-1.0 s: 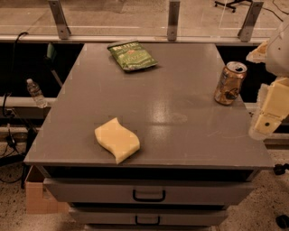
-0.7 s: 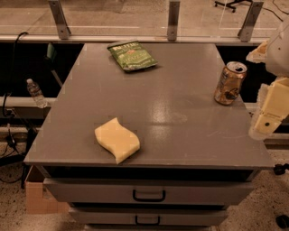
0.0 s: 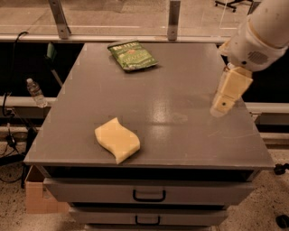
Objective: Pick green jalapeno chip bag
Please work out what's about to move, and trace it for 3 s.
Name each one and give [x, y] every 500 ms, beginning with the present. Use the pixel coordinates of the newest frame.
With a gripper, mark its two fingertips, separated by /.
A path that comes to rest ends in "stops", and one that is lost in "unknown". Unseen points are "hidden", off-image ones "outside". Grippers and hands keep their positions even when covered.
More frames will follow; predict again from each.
robot gripper: [217, 113]/[220, 50] [180, 91]/[189, 43] [149, 72]/[164, 36] [133, 68]/[151, 37] [126, 69]/[144, 41] [128, 67]/[140, 46] [133, 64]/[137, 52]

